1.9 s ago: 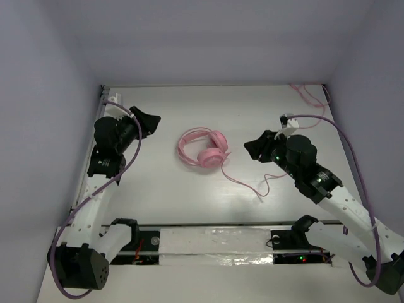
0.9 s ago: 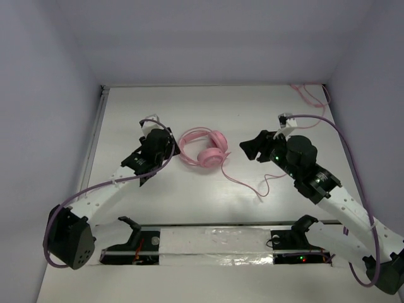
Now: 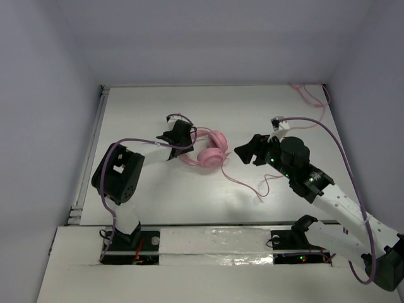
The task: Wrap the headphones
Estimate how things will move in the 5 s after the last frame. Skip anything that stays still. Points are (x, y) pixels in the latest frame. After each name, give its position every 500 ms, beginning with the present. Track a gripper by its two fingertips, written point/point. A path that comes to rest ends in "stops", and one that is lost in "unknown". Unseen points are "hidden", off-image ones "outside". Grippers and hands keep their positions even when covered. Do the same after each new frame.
pink wired headphones: (203, 148) (206, 148) (196, 114) (197, 111) (191, 97) (180, 79) (169, 69) (162, 65) (153, 57) (167, 76) (189, 115)
robot's left gripper: (177, 149)/(188, 147) (181, 147)/(184, 147) (166, 106)/(169, 106) (170, 103)/(173, 102) (168, 90)/(170, 89) (158, 73)/(160, 71) (149, 80)/(150, 77) (138, 84)/(139, 81) (129, 68)/(130, 65) (133, 82)/(135, 80) (156, 119)/(159, 117)
robot's right gripper: (235, 149)/(246, 147) (241, 147)/(241, 147) (225, 157)/(236, 152) (221, 153)/(234, 149) (217, 148)/(228, 145) (212, 149)/(218, 148) (195, 174)/(195, 173) (194, 187)/(201, 182) (198, 190)/(204, 186) (196, 191)/(196, 191) (206, 147)/(206, 147)

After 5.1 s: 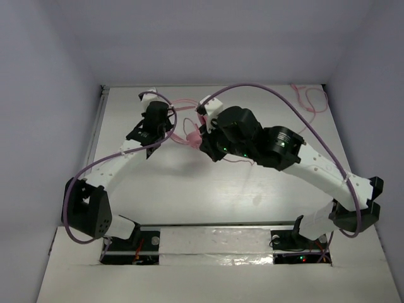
pink wired headphones: (193, 124) (202, 129) (204, 142) (199, 132) (198, 117) (199, 101) (192, 82) (185, 88) (205, 112) (200, 127) (201, 141)
robot's left gripper: (162, 120)/(165, 119) (176, 120)/(179, 120) (183, 129)/(186, 129) (179, 118)/(182, 118) (179, 104)/(181, 103) (178, 93)/(180, 92) (165, 84)/(167, 82) (151, 91)/(154, 89) (171, 112)/(175, 111) (169, 119)/(173, 118) (171, 125)/(175, 125)
robot's right gripper: (201, 146)/(201, 146) (215, 126)/(215, 126) (231, 125)/(231, 125) (239, 125)/(243, 124) (218, 150)/(223, 148) (199, 159)/(202, 157) (183, 186)/(183, 183) (183, 186)/(184, 183) (178, 164)/(179, 161) (205, 129)/(206, 128) (220, 130)/(225, 128)

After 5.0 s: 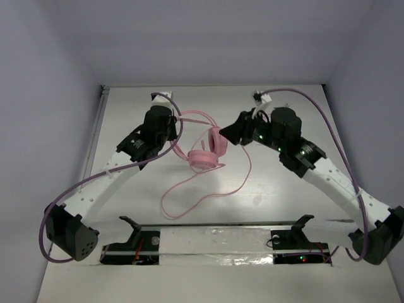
pink wired headphones: (201, 141) (201, 104) (210, 103) (213, 98) (217, 94) (217, 86) (198, 77) (199, 107) (196, 130) (203, 148) (205, 155)
robot's left gripper: (171, 125)/(175, 125) (169, 92)/(172, 91) (180, 87)/(183, 86) (184, 85)/(187, 84) (191, 82)/(193, 81) (191, 78)/(193, 77) (166, 83)/(168, 81) (164, 104)/(168, 102) (166, 118)/(170, 118) (178, 127)/(182, 128) (185, 131)/(188, 132)
robot's right gripper: (220, 131)/(225, 128) (233, 147)/(236, 146) (212, 143)/(224, 141) (202, 134)/(211, 132) (189, 132)/(193, 130) (175, 144)/(176, 144) (168, 187)/(168, 187) (175, 182)/(175, 182) (200, 151)/(200, 151) (215, 138)/(215, 138) (235, 132)/(239, 131)

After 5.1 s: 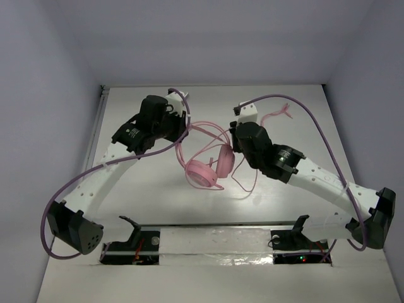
pink wired headphones: (206, 156) (207, 148) (209, 126) (209, 97) (203, 86) (201, 101) (202, 129) (207, 150) (205, 143) (200, 116) (201, 96)
robot's left gripper: (185, 131)/(188, 132) (188, 124)/(190, 125) (194, 108)/(196, 109) (190, 85)/(192, 84) (170, 80)/(172, 78) (166, 97)/(169, 96) (172, 117)/(176, 117) (180, 128)/(184, 129) (188, 121)/(191, 123) (173, 103)/(177, 103) (177, 84)/(180, 84)
robot's right gripper: (235, 132)/(239, 131) (227, 139)/(236, 137) (210, 142)/(217, 140) (194, 160)/(199, 158) (170, 194)/(173, 190) (179, 186)/(179, 182) (193, 146)/(195, 144) (216, 129)/(220, 128) (230, 136)/(236, 134) (228, 151)/(237, 147) (199, 182)/(205, 176)

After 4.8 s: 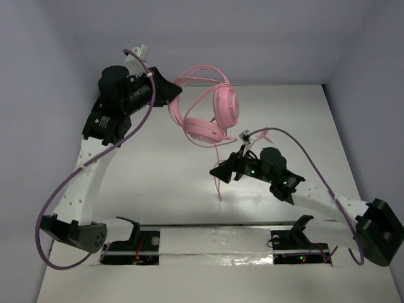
pink wired headphones: (205, 105) (196, 83) (179, 83) (189, 98) (192, 129) (199, 150) (206, 161) (206, 157) (206, 147) (205, 131) (205, 117)
robot's left gripper: (178, 88)/(181, 87) (167, 76)/(169, 75) (152, 93)/(154, 91) (155, 99)/(158, 97) (163, 117)/(167, 117) (176, 127)/(180, 128) (190, 135)/(193, 137) (190, 128)/(193, 130) (192, 120)/(194, 121) (190, 102)/(192, 103) (187, 91)/(189, 92)
robot's right gripper: (209, 172)/(217, 165) (196, 183)/(200, 180) (178, 212)/(180, 208) (177, 201)/(177, 201) (203, 158)/(203, 158) (227, 138)/(227, 138) (228, 131)/(228, 131) (237, 136)/(242, 135) (226, 146)/(232, 145) (215, 148)/(220, 146) (197, 159)/(201, 156)

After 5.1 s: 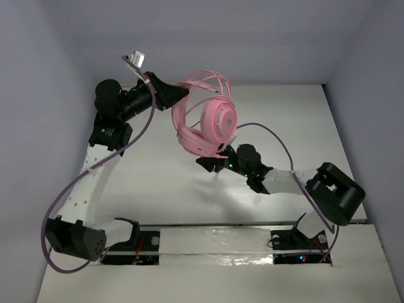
pink wired headphones: (205, 115) (194, 86) (184, 93) (194, 116) (198, 146) (205, 165) (204, 162) (203, 164) (200, 160) (203, 145) (191, 148)
robot's left gripper: (186, 88)/(188, 89) (165, 85)/(167, 83) (152, 96)/(155, 95) (160, 110)/(163, 109) (174, 131)/(178, 133) (189, 142)/(192, 144) (187, 136)/(190, 138) (189, 136)/(192, 138) (194, 132)/(196, 133) (191, 121)/(193, 121) (176, 123)/(178, 123)
robot's right gripper: (196, 160)/(200, 157) (177, 193)/(179, 191) (178, 202)/(178, 202) (186, 191)/(186, 191) (210, 163)/(210, 163) (229, 148)/(229, 148) (236, 144)/(241, 142) (228, 151)/(245, 144) (218, 163)/(234, 152) (216, 175)/(227, 159) (226, 172)/(237, 154)

